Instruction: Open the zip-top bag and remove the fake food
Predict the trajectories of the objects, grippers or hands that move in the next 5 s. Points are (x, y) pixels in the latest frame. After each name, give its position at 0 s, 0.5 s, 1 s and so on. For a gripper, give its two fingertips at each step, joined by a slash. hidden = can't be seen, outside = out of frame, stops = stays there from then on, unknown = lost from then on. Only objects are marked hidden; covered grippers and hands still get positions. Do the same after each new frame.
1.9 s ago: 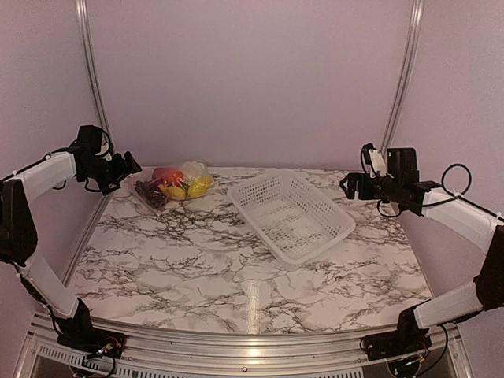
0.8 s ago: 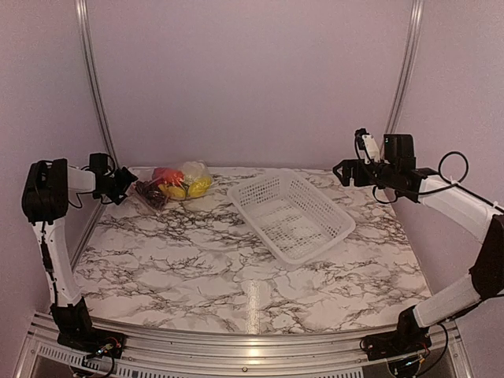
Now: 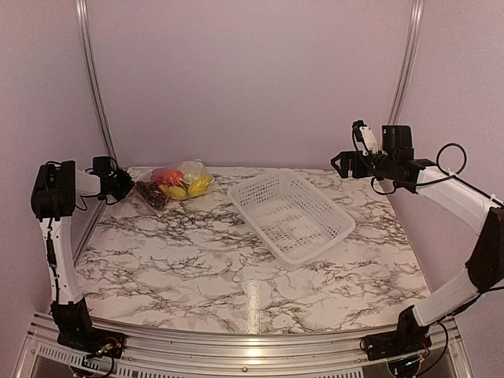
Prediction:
clear zip-top bag of fake food: (172, 186) (164, 184) (159, 182) (152, 197) (150, 208) (150, 212) (152, 212) (155, 210) (159, 207) (161, 213) (166, 217)
bunch of purple grapes: (150, 194) (146, 182) (157, 181) (159, 198) (161, 210) (162, 213) (164, 213) (167, 211) (173, 208) (180, 211) (188, 216)
red fake pepper: (161, 176) (154, 172) (140, 180) (137, 195) (137, 206) (137, 210) (138, 211) (140, 210) (147, 209) (153, 219) (160, 226)
robot's left gripper: (133, 183)/(133, 183) (125, 158)/(125, 158) (130, 148)/(130, 148) (127, 152)/(127, 152) (128, 156)/(128, 156) (130, 167)/(130, 167) (132, 167)/(132, 167) (134, 164)/(134, 164) (134, 158)/(136, 145) (114, 112)/(132, 98) (145, 128)/(160, 139)
robot's right gripper: (331, 162)/(354, 159) (322, 160)/(344, 157) (294, 145)/(312, 137) (228, 158)/(241, 138) (179, 209)/(191, 180) (180, 216)/(192, 190) (181, 211)/(187, 199) (183, 199)/(187, 190) (188, 194)/(189, 193) (196, 185)/(197, 184) (197, 180)/(198, 179)

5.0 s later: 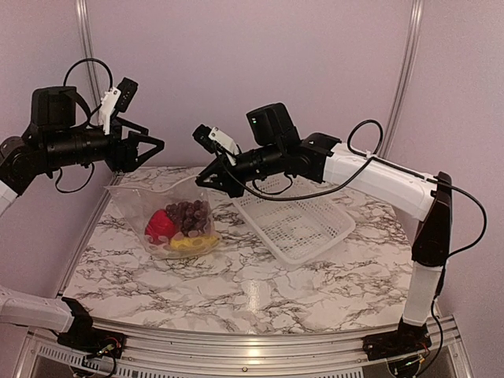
clear zip-top bag of fake food: (167, 217) (170, 220) (172, 221) (177, 222) (180, 221) (182, 220) (186, 218) (187, 218) stops
bunch of purple grapes: (188, 217) (191, 220) (194, 223) (196, 223) (199, 223) (200, 221) (202, 221) (203, 220) stops
red fake pepper: (161, 226) (163, 228) (165, 229) (166, 227) (168, 226) (170, 225) (173, 226) stops
robot's left gripper: (148, 131)/(163, 143) (181, 166)/(190, 186) (183, 175)/(190, 191) (188, 186)/(188, 187) (191, 188)/(191, 188) (194, 185)/(194, 185) (195, 182)/(195, 182) (194, 173)/(200, 180) (222, 165)/(227, 175) (230, 171)/(231, 175) (227, 176)/(227, 178)
robot's right gripper: (197, 181)/(198, 180) (202, 186)/(202, 185) (205, 189)/(205, 189) (211, 190)/(211, 189) (233, 183)/(236, 173) (225, 198)/(228, 185) (219, 195)/(221, 188) (220, 188)/(220, 188) stops

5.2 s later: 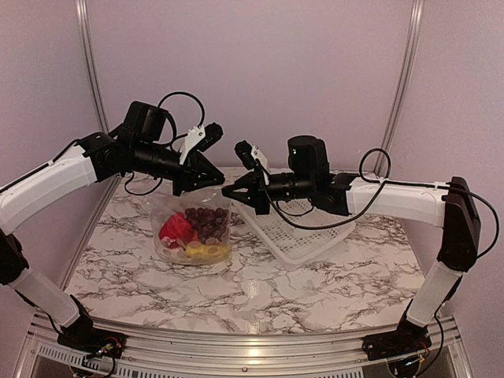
clear zip-top bag of fake food: (190, 222) (191, 218) (196, 214) (199, 213) (198, 213) (197, 217) (197, 219) (198, 220) (198, 220) (190, 214) (171, 220)
bunch of purple grapes: (206, 224) (208, 221) (215, 216) (219, 214) (218, 213) (218, 215) (218, 216) (218, 217) (218, 217) (207, 211) (182, 213)
red fake pepper: (176, 230) (177, 228) (185, 226) (190, 227) (190, 227) (189, 230) (189, 231) (190, 232) (190, 232) (185, 233) (170, 243)
robot's left gripper: (222, 177)/(223, 178) (204, 173)/(205, 175) (179, 171)/(180, 172) (157, 175)/(158, 176) (157, 166)/(164, 175) (181, 159)/(188, 169) (188, 170)/(194, 182) (188, 178)/(193, 186) (186, 183)/(189, 189) (182, 176)/(182, 176) (152, 165)/(152, 165)
robot's right gripper: (224, 191)/(224, 191) (230, 187)/(230, 187) (242, 180)/(242, 180) (247, 174)/(247, 174) (241, 174)/(241, 174) (230, 180)/(230, 180) (230, 181)/(230, 181) (230, 181)/(230, 181) (230, 181)/(230, 181) (222, 171)/(222, 171) (180, 159)/(180, 159)

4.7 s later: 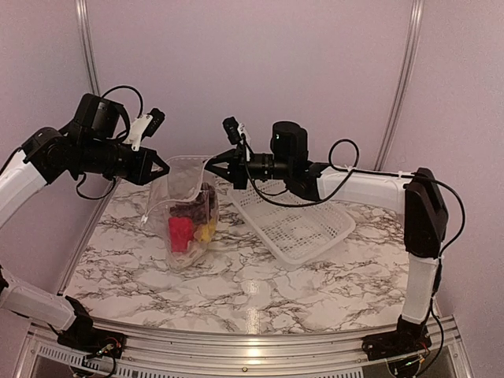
clear zip-top bag of fake food: (183, 211) (160, 227) (177, 233) (188, 235) (190, 235) (190, 237) (194, 238) (197, 240) (197, 240) (194, 241) (187, 241)
bunch of purple grapes: (196, 206) (169, 220) (183, 221) (192, 222) (194, 223) (196, 224) (199, 227) (203, 230) (205, 231) (200, 233) (193, 230)
red fake pepper: (180, 234) (161, 250) (180, 253) (194, 253) (198, 252) (201, 253) (203, 255) (204, 259) (204, 261) (204, 260) (201, 254)
robot's left gripper: (167, 169)/(167, 169) (154, 179)/(154, 179) (189, 184)/(189, 184) (198, 182)/(198, 182) (204, 183)/(204, 183) (202, 189)/(202, 189) (193, 192)/(193, 192) (205, 199)/(205, 199) (207, 198)/(207, 198) (201, 195)/(201, 195) (189, 182)/(189, 182)
robot's right gripper: (203, 164)/(203, 164) (176, 170)/(176, 170) (213, 166)/(220, 163) (246, 167)/(256, 170) (225, 200)/(234, 204) (224, 209)/(224, 209) (249, 215)/(249, 215) (236, 187)/(243, 184) (218, 200)/(221, 199) (210, 235)/(216, 232) (187, 223)/(199, 220)

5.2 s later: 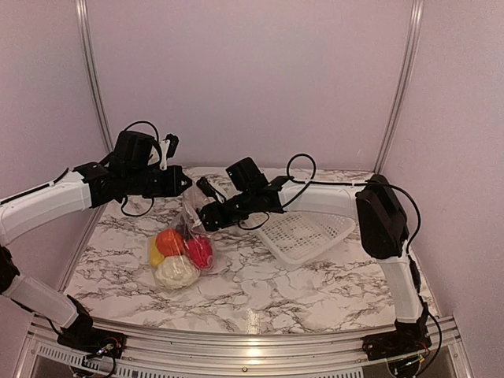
clear zip-top bag of fake food: (184, 240) (188, 243) (190, 249) (190, 246) (189, 246) (188, 246) (188, 246) (188, 244) (191, 243) (192, 243) (192, 239)
bunch of purple grapes: (191, 228) (202, 232) (201, 238) (200, 238) (198, 236) (198, 235) (206, 225) (206, 212) (213, 192) (217, 181) (267, 147)
red fake pepper: (199, 251) (198, 264) (202, 270) (202, 266) (203, 264) (202, 263) (201, 262) (199, 257) (204, 259) stops
robot's left gripper: (190, 182)/(190, 182) (199, 206)/(199, 206) (200, 218)/(200, 218) (202, 210)/(202, 210) (200, 208)/(200, 208) (193, 206)/(193, 206) (183, 212)/(183, 212) (186, 214)/(186, 214) (189, 216)/(189, 216) (191, 213)/(191, 213) (185, 209)/(185, 209)
robot's right gripper: (192, 228)/(202, 226) (213, 253)/(221, 249) (211, 239)/(220, 236) (198, 235)/(209, 234) (192, 239)/(204, 237) (198, 229)/(199, 228) (217, 226)/(217, 226) (203, 198)/(203, 198) (213, 168)/(213, 168) (214, 154)/(214, 154) (272, 127)/(272, 127)

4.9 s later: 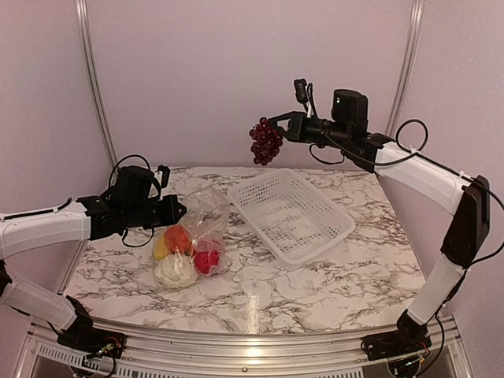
clear zip-top bag of fake food: (192, 239) (192, 239) (192, 238) (194, 238) (200, 243) (201, 246) (196, 250) (192, 254) (189, 258) (189, 254) (189, 254)
bunch of purple grapes: (266, 141) (274, 194) (296, 198) (301, 207) stops
red fake pepper: (206, 258) (206, 258) (206, 258) (207, 259) (212, 264) (212, 267) (210, 269) (208, 271) (205, 266) (205, 260) (205, 260)
white perforated plastic basket: (291, 217) (291, 217) (299, 212) stops
robot's left gripper: (185, 209)/(185, 209) (184, 208)/(184, 208) (185, 206)/(185, 206) (190, 205)/(190, 205) (212, 212)/(212, 212) (218, 215)/(218, 215) (215, 213)/(215, 213) (208, 224)/(208, 224) (199, 235)/(199, 235) (195, 232)/(195, 232) (196, 233)/(196, 233)
robot's right gripper: (268, 122)/(268, 122) (281, 174)/(281, 174) (316, 187)/(316, 187) (314, 186)/(326, 185) (280, 157)/(290, 154) (230, 210)/(232, 205) (218, 253)/(222, 243) (213, 268)/(219, 250) (207, 276)/(212, 260) (224, 260)/(233, 246) (211, 239)/(216, 233)

